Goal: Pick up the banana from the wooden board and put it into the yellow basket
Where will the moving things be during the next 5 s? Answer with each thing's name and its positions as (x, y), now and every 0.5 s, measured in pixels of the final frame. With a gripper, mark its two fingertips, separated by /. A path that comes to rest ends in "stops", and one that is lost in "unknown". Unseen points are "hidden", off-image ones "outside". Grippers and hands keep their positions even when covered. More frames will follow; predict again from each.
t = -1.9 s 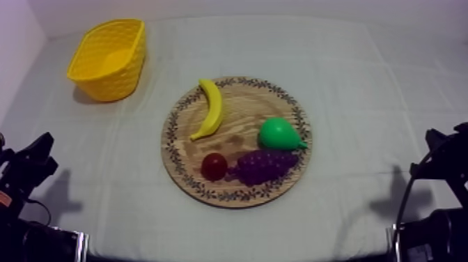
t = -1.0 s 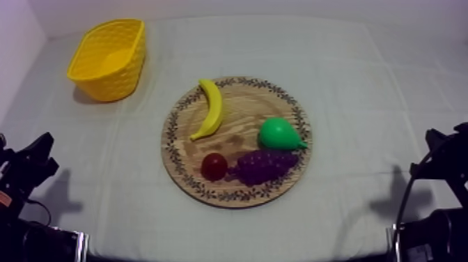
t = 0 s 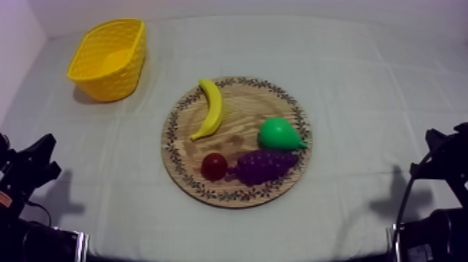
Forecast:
yellow banana: (211, 110) (211, 110) (211, 110) (211, 110) (211, 110) (211, 110) (211, 110) (211, 110) (211, 110) (211, 110) (205, 99)
robot's left gripper: (54, 139)/(54, 139) (53, 136)/(53, 136) (47, 82)/(47, 82) (109, 21)/(109, 21) (181, 36)/(181, 36) (187, 78)/(189, 78) (175, 79)/(208, 79) (186, 92)/(219, 91) (194, 100)/(225, 99) (198, 108)/(227, 108) (209, 110)/(227, 112)

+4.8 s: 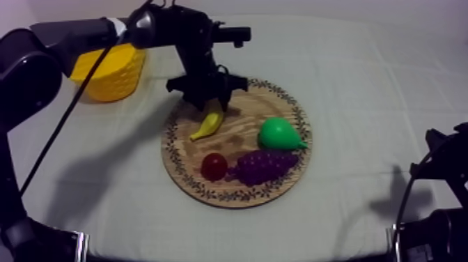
yellow banana: (211, 110) (196, 82) (158, 52) (101, 30) (104, 50) (107, 63) (109, 67) stops
robot's left gripper: (203, 109)/(226, 111) (206, 106)/(223, 109) (151, 25)/(170, 25) (97, 29)/(112, 26) (106, 49)/(120, 47) (107, 52)/(123, 50) (109, 48)/(122, 47) (100, 50)/(100, 50) (62, 97)/(62, 97) (55, 149)/(55, 149) (52, 143)/(52, 143)

